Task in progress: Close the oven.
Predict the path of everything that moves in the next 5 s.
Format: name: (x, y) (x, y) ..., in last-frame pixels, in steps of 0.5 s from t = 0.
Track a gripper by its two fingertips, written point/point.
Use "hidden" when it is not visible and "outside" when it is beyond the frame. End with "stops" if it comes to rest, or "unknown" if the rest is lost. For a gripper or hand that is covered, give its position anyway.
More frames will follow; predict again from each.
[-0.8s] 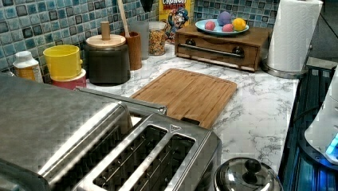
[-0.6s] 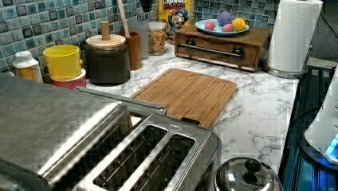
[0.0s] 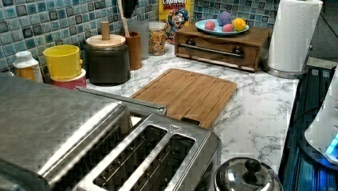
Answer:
glass oven door with metal handle: (111, 109) (111, 109) (111, 109) (111, 109) (111, 109) (111, 109) (111, 109) (111, 109) (111, 109) (109, 107) (103, 101)
black robot gripper: (127, 17)/(130, 17) (130, 51)/(134, 50) (133, 81)/(137, 80) (133, 101)/(137, 100) (123, 99)/(127, 98) (119, 97)/(123, 96) (123, 101)/(127, 101) (126, 109)/(130, 108) (128, 113)/(132, 112) (124, 107)/(128, 106) (110, 97)/(115, 97)

